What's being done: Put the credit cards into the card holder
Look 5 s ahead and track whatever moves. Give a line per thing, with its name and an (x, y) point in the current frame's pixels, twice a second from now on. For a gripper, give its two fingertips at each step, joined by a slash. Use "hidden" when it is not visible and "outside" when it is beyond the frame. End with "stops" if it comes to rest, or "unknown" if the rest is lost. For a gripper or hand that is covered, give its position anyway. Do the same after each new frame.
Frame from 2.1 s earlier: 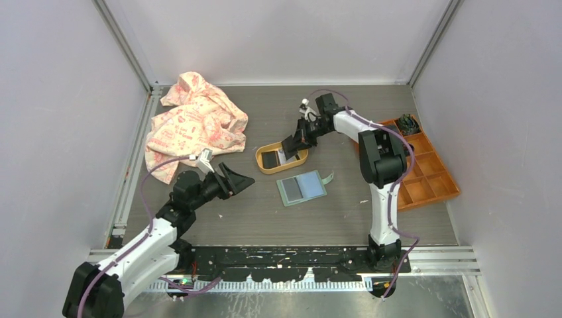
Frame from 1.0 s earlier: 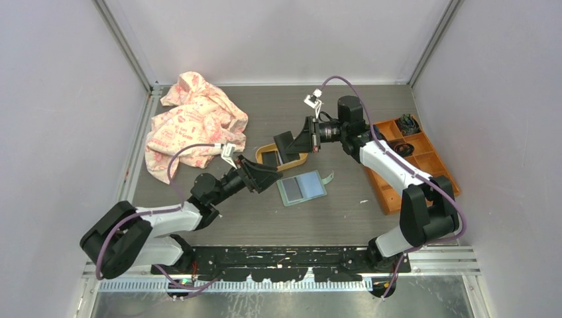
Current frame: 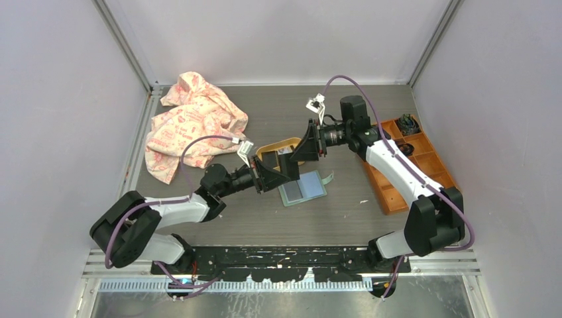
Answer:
black credit card: (289, 166) (292, 172) (305, 173) (308, 182) (307, 184) (306, 185) (306, 187) (304, 189) stops
robot's left gripper: (290, 177)/(290, 177) (289, 178)/(291, 181) (264, 185)/(272, 185) (266, 196)/(274, 193) (270, 197)/(278, 194) (274, 197)/(280, 195) (278, 195)/(284, 193) (280, 195)/(284, 193) stops
robot's right gripper: (290, 159)/(291, 155) (294, 164)/(294, 164) (306, 165)/(306, 165) (309, 174)/(309, 174) (307, 176)/(307, 176) (307, 177)/(307, 177) (306, 179)/(306, 179) (304, 182)/(304, 182) (304, 182)/(304, 182) stops

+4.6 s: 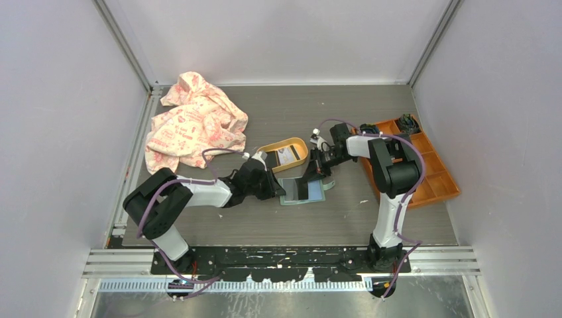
robot's left gripper: (282, 194)/(285, 193) (283, 194)/(286, 193) (276, 192)/(284, 191) (301, 190)/(307, 192) (311, 191)/(317, 193) (306, 188)/(313, 191) (301, 185)/(309, 188) (311, 189)/(316, 190) (310, 189)/(317, 191) (304, 188)/(312, 190) (297, 189)/(304, 191)

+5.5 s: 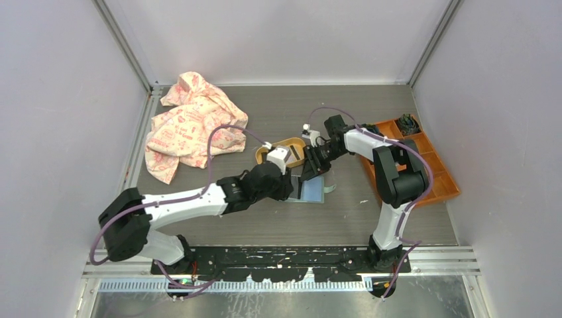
black credit card: (295, 187) (295, 187) (293, 187) (290, 187) (288, 187) (288, 187) (288, 187) (288, 187) (283, 190) hidden hidden
green card holder: (302, 189) (302, 189) (301, 189) (299, 188) (298, 188) (298, 188) (298, 188) (297, 188) (292, 193) (292, 196) (295, 197)
robot's left gripper: (286, 185)/(293, 187) (261, 192)/(268, 193) (269, 194)/(274, 193) (269, 195)/(275, 195) (261, 193)/(275, 193) (259, 204)/(271, 201) (270, 192)/(280, 188) (281, 190)/(283, 188) (278, 190)/(279, 190) (281, 190)/(283, 190) (294, 200)/(304, 203)
robot's right gripper: (301, 180)/(306, 179) (307, 182)/(307, 182) (301, 187)/(301, 187) (297, 183)/(298, 183) (306, 164)/(308, 161) (310, 171)/(314, 166) (306, 193)/(308, 190) (308, 192)/(309, 189) (308, 187)/(311, 185) (318, 169)/(321, 168) (321, 164)/(324, 163)

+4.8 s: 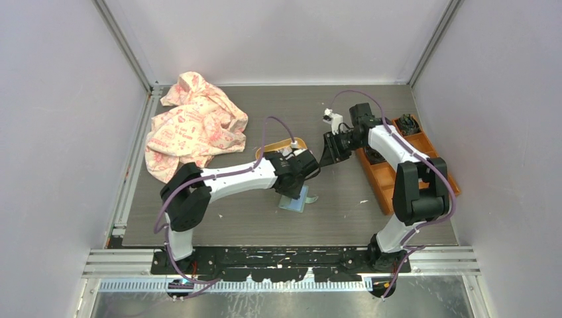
green card holder: (293, 198) (296, 197) (296, 196) (299, 195) (309, 194) stops
robot's left gripper: (287, 194)/(294, 196) (300, 204)/(310, 206) (280, 188)/(288, 190) (279, 200)/(285, 200) (310, 208)/(316, 209) (300, 200)/(306, 203) (290, 189)/(295, 190) (293, 189)/(298, 191) (295, 191)/(299, 192) (295, 190)/(298, 191) (302, 187)/(304, 187)
robot's right gripper: (320, 165)/(323, 164) (319, 166)/(322, 165) (316, 182)/(318, 177) (321, 193)/(322, 188) (329, 180)/(338, 159) (331, 180)/(336, 168) (325, 185)/(323, 169) (319, 174)/(319, 164) (315, 173)/(315, 170) (315, 174)/(315, 174) (314, 175)/(314, 175)

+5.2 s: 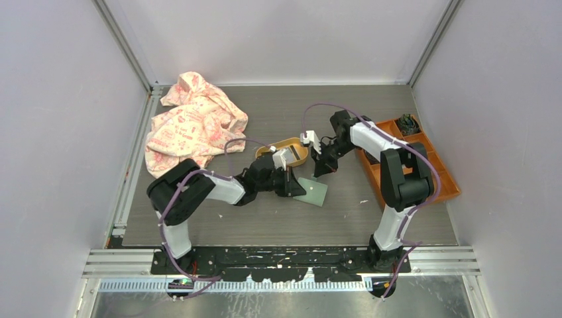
robot's left gripper: (305, 191)/(306, 191) (306, 192)/(307, 192) (306, 192)/(307, 192) (306, 192)/(307, 192) (306, 192)/(307, 192) (306, 192)/(307, 192) (306, 191)/(306, 191) (305, 191)/(305, 191) (298, 191)/(299, 191) (269, 159)/(284, 167) (224, 146)/(248, 159)
robot's right gripper: (314, 175)/(314, 175) (314, 183)/(314, 183) (317, 186)/(317, 186) (316, 187)/(316, 187) (315, 187)/(315, 187) (314, 189)/(314, 189) (315, 189)/(315, 189) (316, 192)/(316, 192) (319, 190)/(317, 177) (335, 140)/(357, 121) (347, 105)/(376, 102)

